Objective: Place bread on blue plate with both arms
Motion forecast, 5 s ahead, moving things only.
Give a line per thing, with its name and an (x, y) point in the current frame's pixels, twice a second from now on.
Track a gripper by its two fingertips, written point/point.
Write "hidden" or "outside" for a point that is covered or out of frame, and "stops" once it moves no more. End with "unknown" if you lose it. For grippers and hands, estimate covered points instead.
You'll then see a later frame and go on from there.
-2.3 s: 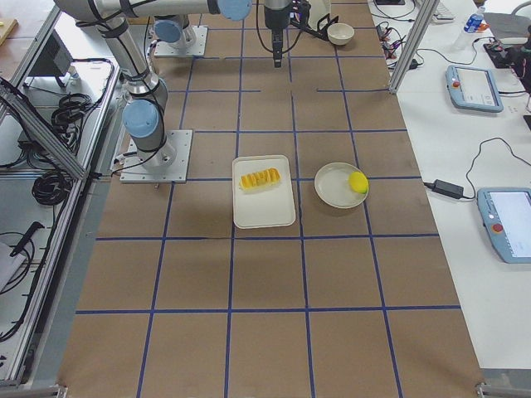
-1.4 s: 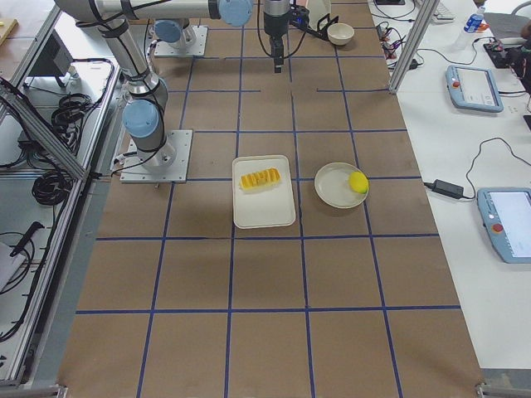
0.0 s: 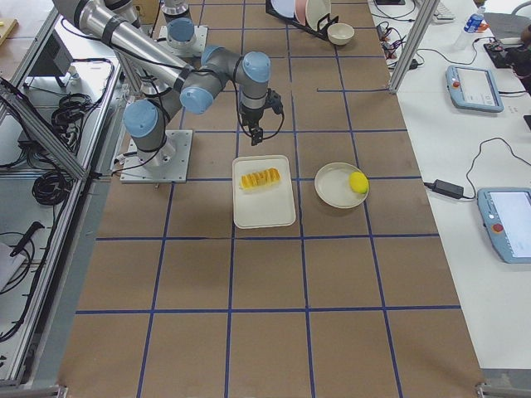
yellow ridged bread: (260, 178) (260, 178) (260, 178) (260, 178) (260, 178) (260, 178) (260, 178) (261, 178) (265, 176) (273, 170) (273, 133)
robot's right gripper: (245, 127)/(254, 145) (253, 146)/(262, 163) (257, 165)/(268, 182) (251, 173)/(261, 192) (248, 169)/(257, 188) (248, 169)/(256, 186) (252, 170)/(259, 187) (257, 173)/(262, 186) (260, 178)/(260, 180) (272, 171)/(272, 173) (272, 146)/(272, 148)

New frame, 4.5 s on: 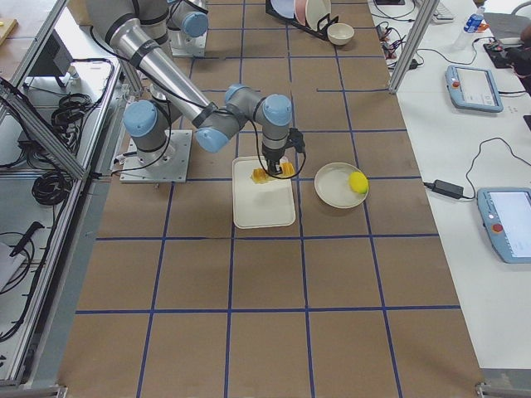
yellow ridged bread: (273, 172) (273, 135) (272, 98) (271, 74) (269, 55) (269, 55) (269, 58) (269, 61) (272, 66) (276, 72) (280, 75)
blue plate: (285, 4) hidden hidden hidden hidden (273, 14) (274, 31) (275, 49) (278, 67) (278, 74) (278, 80)
robot's left gripper: outside outside outside outside outside (278, 5)/(278, 5) (283, 26)/(282, 26) (283, 44)/(283, 44) (285, 60)/(285, 60) (285, 65)/(285, 65) (287, 71)/(287, 71)
robot's right gripper: (271, 172)/(271, 174) (272, 149)/(273, 151) (270, 99)/(271, 101) (268, 63)/(268, 65) (267, 53)/(268, 55) (267, 54)/(267, 55) (266, 57)/(266, 58) (268, 60)/(268, 62) (269, 65)/(270, 66) (274, 72)/(274, 73) (280, 76)/(281, 77)

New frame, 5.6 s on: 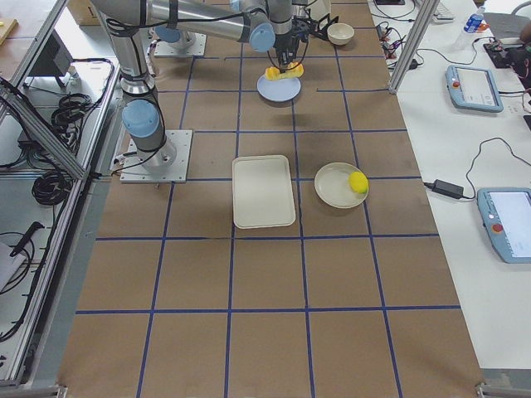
yellow ridged bread: (284, 72) (282, 71) (281, 69) (280, 77) (280, 88) stops
robot's left gripper: (292, 61)/(290, 63) (287, 21)/(286, 26) outside outside outside stops
robot's right gripper: (282, 71)/(282, 72) (281, 67)/(281, 69) (279, 67)/(280, 70) (277, 67)/(279, 70) (276, 65)/(280, 75) (275, 64)/(281, 78) (283, 52)/(288, 66) (305, 46)/(309, 61) (307, 48)/(310, 64) (283, 41)/(285, 58) (274, 41)/(276, 58)

